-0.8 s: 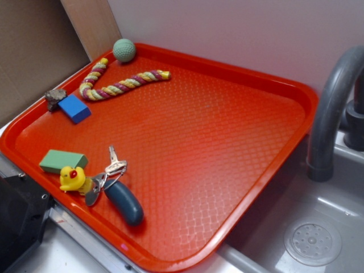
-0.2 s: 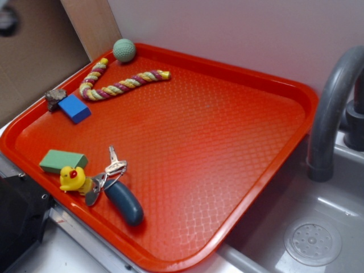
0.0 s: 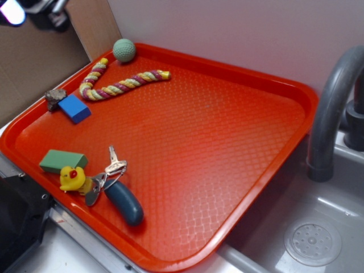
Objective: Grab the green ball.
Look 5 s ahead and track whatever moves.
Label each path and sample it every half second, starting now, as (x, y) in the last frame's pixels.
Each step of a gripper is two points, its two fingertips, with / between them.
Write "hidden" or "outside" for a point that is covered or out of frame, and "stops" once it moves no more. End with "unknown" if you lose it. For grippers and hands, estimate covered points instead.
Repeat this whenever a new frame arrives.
green dimpled ball: (124, 51) (124, 51) (124, 51) (124, 51) (124, 51) (124, 51) (124, 51) (124, 51) (122, 51) (121, 50) (105, 51)
black robot gripper: (15, 20)/(55, 26) (58, 41)/(93, 44) (90, 50)/(122, 53) (107, 44)/(139, 48) (109, 43)/(138, 48) (110, 43)/(138, 50) (112, 44)/(140, 53) (111, 44)/(135, 54) (111, 44)/(127, 53) (111, 44)/(125, 52) (95, 45)/(110, 52)

